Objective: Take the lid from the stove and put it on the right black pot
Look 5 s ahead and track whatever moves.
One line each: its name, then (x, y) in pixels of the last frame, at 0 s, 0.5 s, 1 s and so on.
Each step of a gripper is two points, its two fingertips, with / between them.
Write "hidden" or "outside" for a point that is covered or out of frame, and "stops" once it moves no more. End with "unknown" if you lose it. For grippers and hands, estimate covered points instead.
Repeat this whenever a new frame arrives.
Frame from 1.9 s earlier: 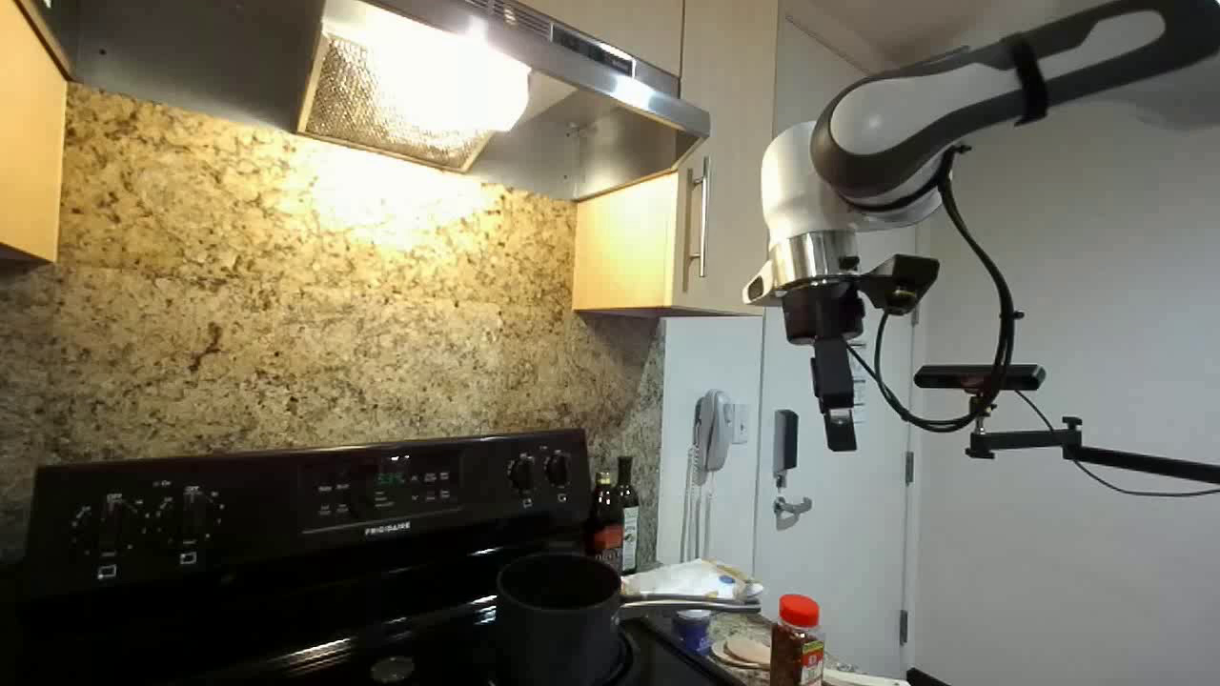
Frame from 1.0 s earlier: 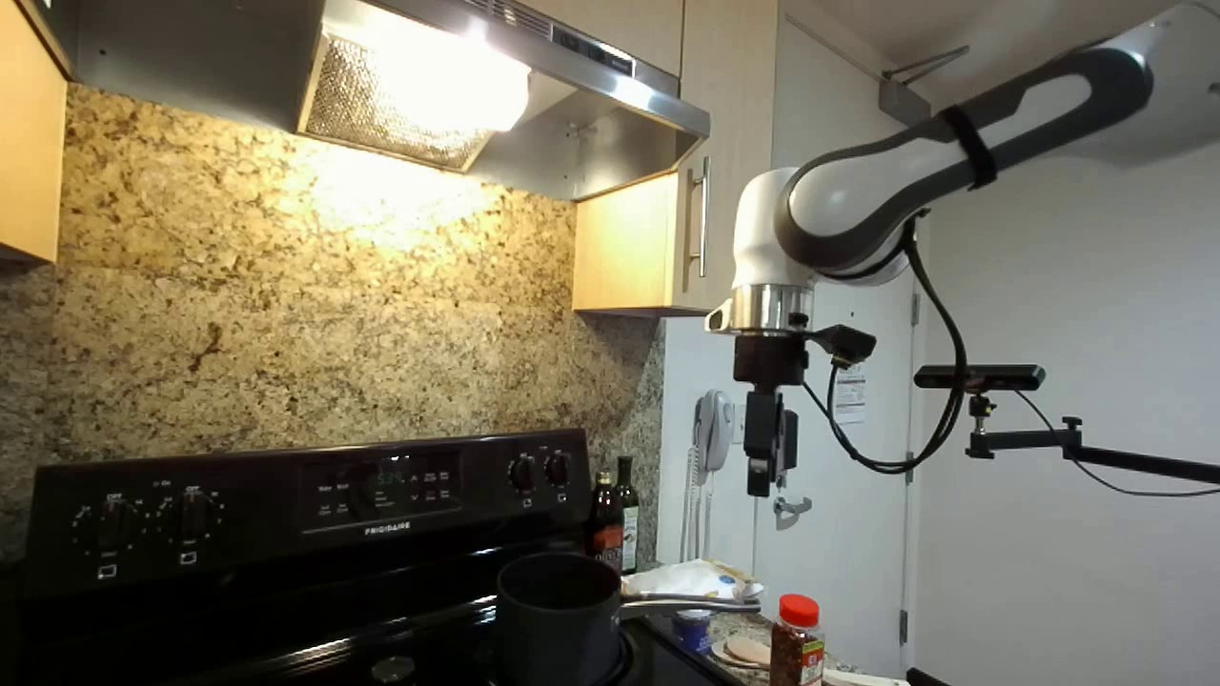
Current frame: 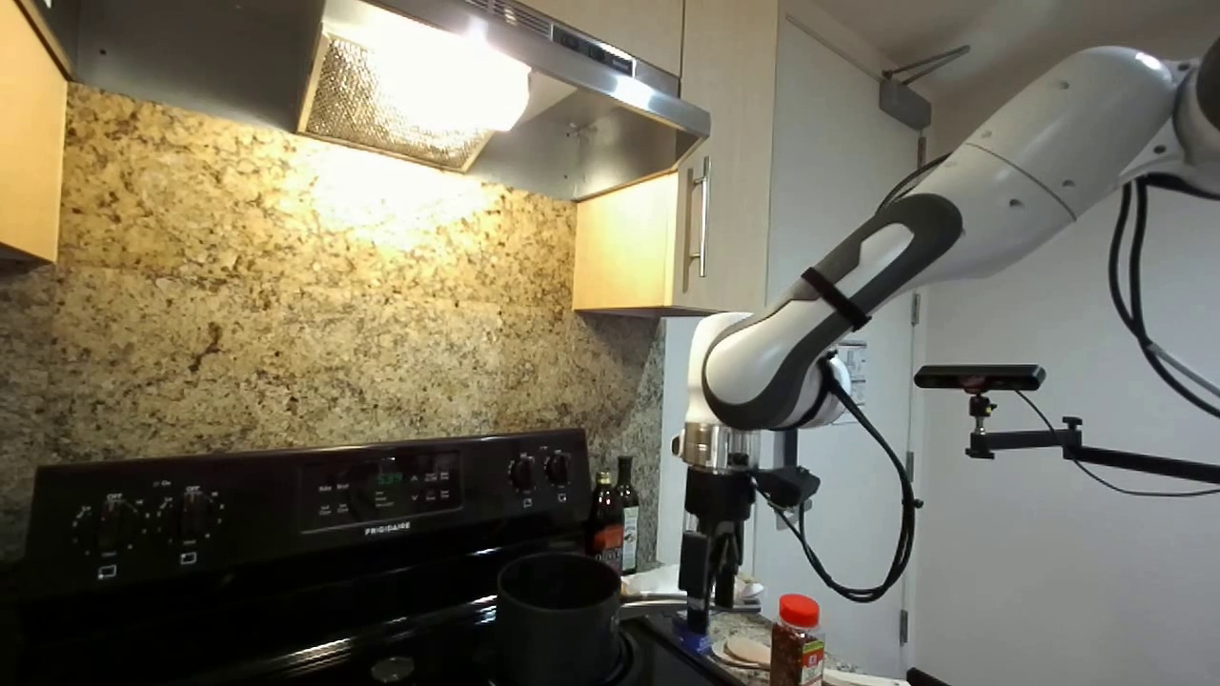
glass pot lid: hidden hidden hidden hidden hidden hidden hidden hidden (677, 625) (644, 559) (632, 550)
gripper: (723, 606)/(697, 630) (705, 637)/(679, 674) (694, 654)/outside (686, 684)/outside outside outside outside (685, 680)/outside (682, 596)/(676, 604) (649, 520)/(644, 526) (636, 521)/(631, 527)

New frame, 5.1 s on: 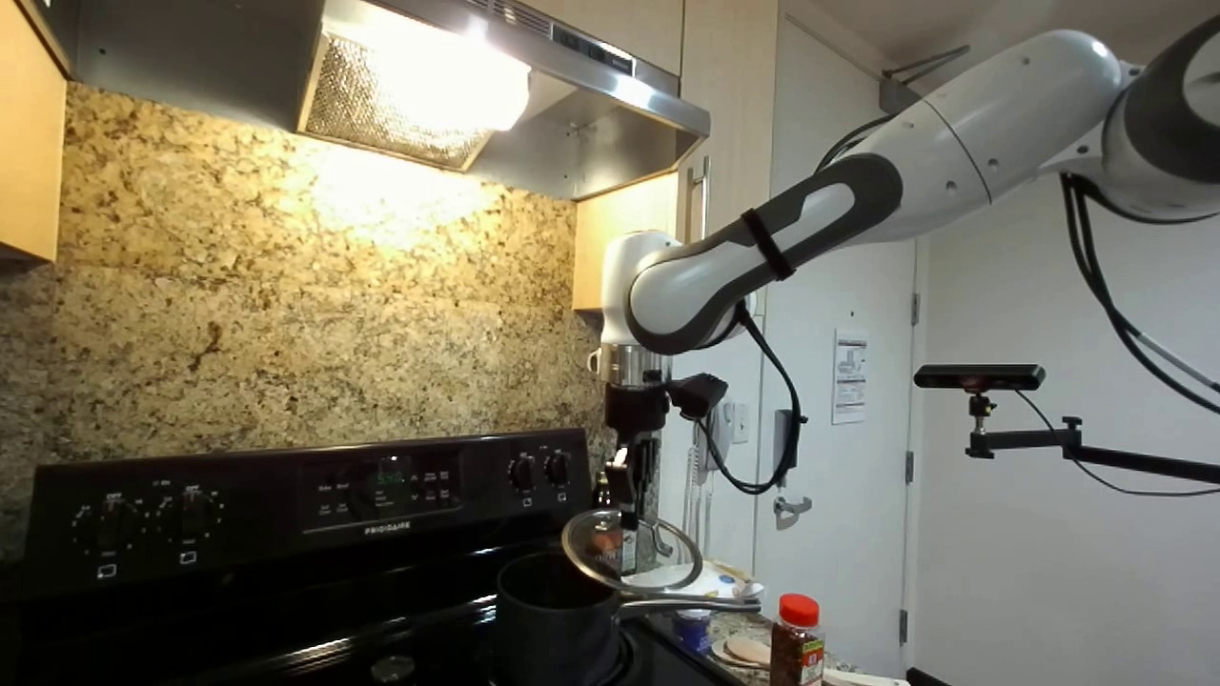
glass pot lid: (631, 551) (622, 548) (601, 544) (576, 548) (573, 540) (570, 531) (566, 540) (561, 574) stops
gripper: (636, 521)/(631, 527) (625, 519)/(620, 525) (608, 516)/(604, 522) (581, 523)/(577, 529) (572, 510)/(569, 515) (572, 494)/(569, 499) (572, 506)/(569, 511) (565, 548)/(562, 554) stops

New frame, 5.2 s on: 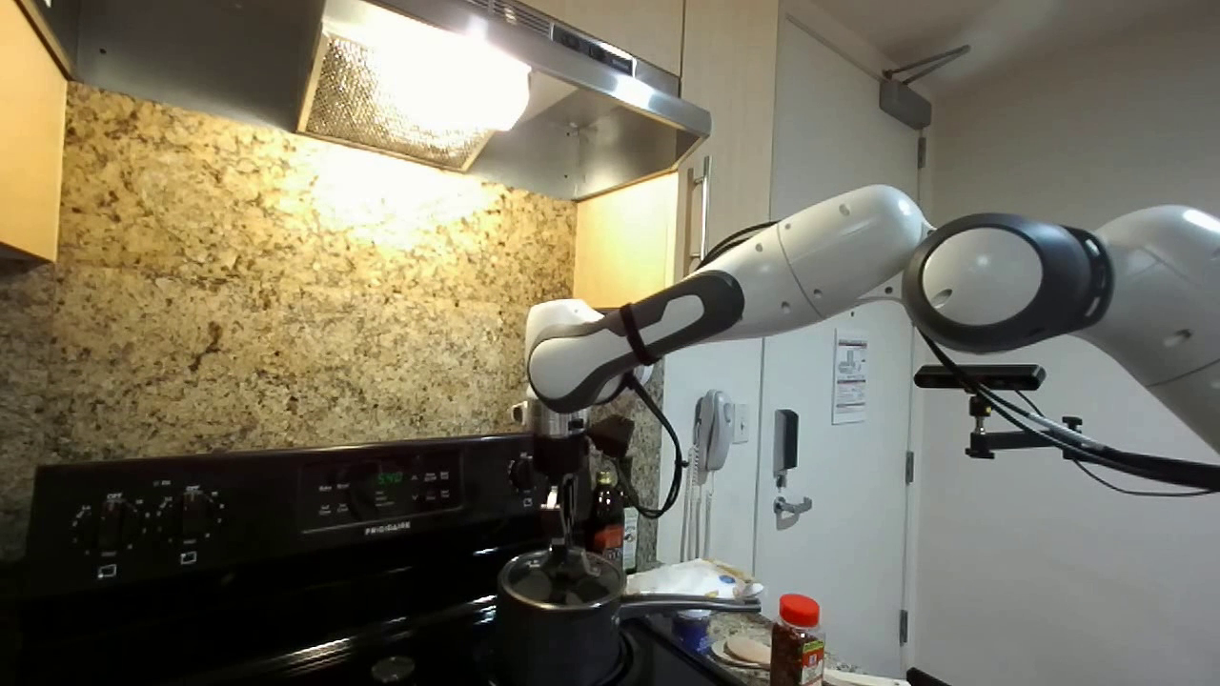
gripper: (565, 551)/(562, 557) (559, 542)/(556, 548) (560, 528)/(558, 534) (566, 531)/(564, 537) (567, 537)/(565, 543) (566, 553)/(563, 559) (562, 551)/(559, 557) (556, 556)/(551, 567) (550, 552)/(539, 577) (566, 518)/(557, 542) (611, 529)/(608, 553)

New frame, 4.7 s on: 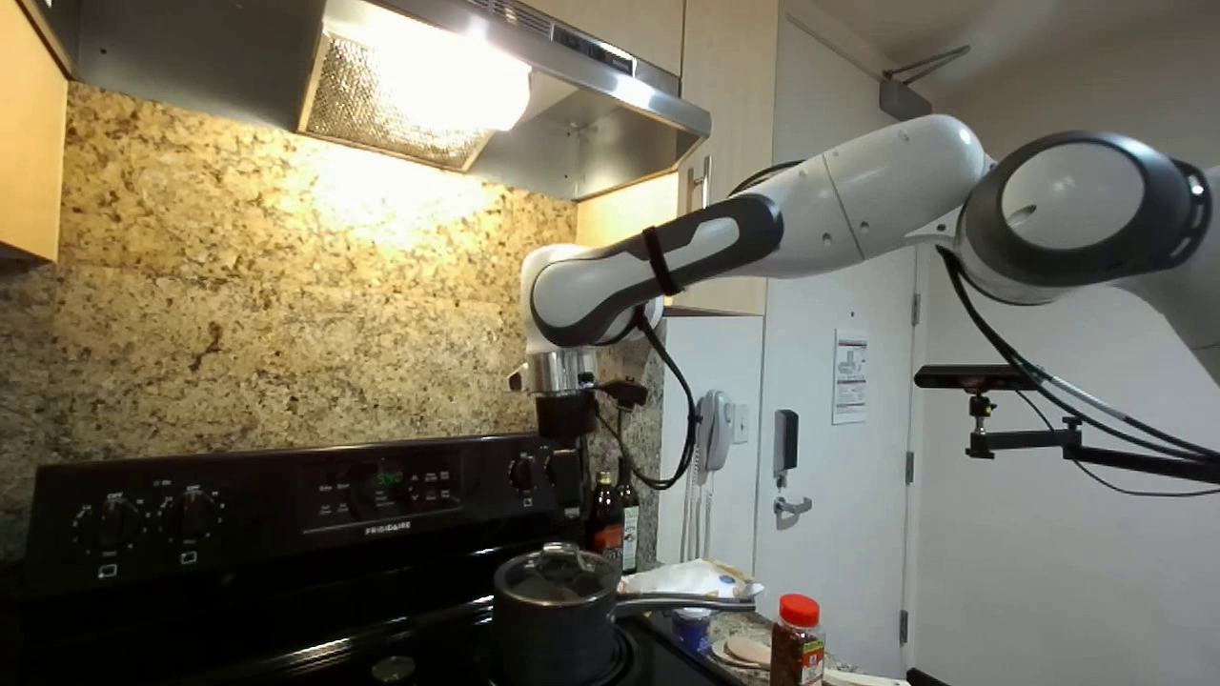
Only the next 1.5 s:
gripper: (582, 513)/(576, 535) (620, 554)/(613, 579) (684, 578)/(671, 601) (769, 571)/(771, 596)

